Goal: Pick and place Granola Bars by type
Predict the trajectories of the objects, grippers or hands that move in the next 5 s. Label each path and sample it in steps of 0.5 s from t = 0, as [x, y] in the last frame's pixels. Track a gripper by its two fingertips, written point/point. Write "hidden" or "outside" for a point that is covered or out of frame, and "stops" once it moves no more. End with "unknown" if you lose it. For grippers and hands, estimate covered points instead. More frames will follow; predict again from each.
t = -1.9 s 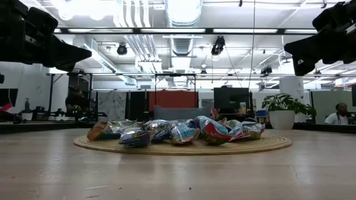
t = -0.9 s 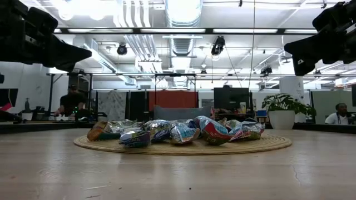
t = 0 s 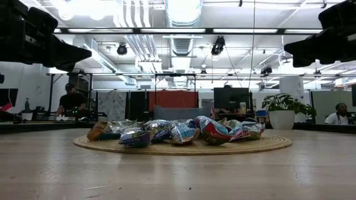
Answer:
robot's left gripper: [91, 61]/[91, 61] [91, 61]/[91, 61] [92, 55]/[92, 55] [93, 33]/[93, 33] outside outside outside outside outside outside outside
robot's right gripper: [284, 49]/[284, 49] [284, 49]/[284, 49] [284, 49]/[284, 49] [280, 32]/[280, 32] outside outside outside outside outside outside outside

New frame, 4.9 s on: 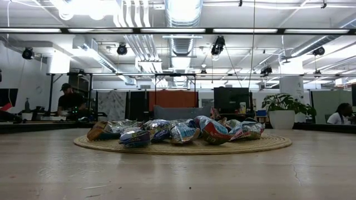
robot's left gripper: outside outside outside outside [139, 9]/[139, 9] [138, 10]/[138, 10] stops
robot's right gripper: outside outside outside outside [232, 19]/[232, 19] [235, 36]/[235, 36] [238, 31]/[236, 36] [240, 27]/[235, 37] [244, 33]/[236, 40] [250, 63]/[236, 69] [273, 95]/[243, 97]

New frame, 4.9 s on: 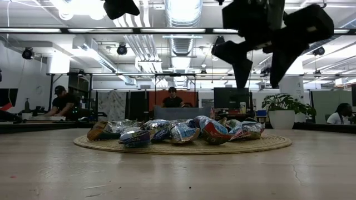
robot's right gripper: [271, 89]/[242, 92] [267, 97]/[241, 99] [273, 118]/[248, 117] [269, 126]/[246, 122] [260, 129]/[239, 123] [259, 129]/[241, 124] [262, 134]/[245, 129] [260, 136]/[248, 133] [255, 135]/[250, 134] [254, 133]/[251, 132] [245, 109]/[243, 109]

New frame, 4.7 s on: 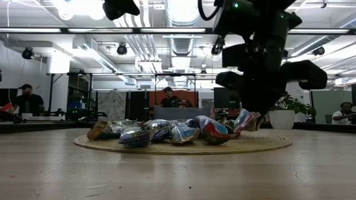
robot's left gripper: [138, 13]/[138, 13] [137, 12]/[137, 12] outside outside outside outside outside outside outside outside outside
robot's right gripper: [250, 125]/[248, 125] [231, 92]/[228, 92] [192, 36]/[191, 37] outside outside outside outside outside outside outside outside

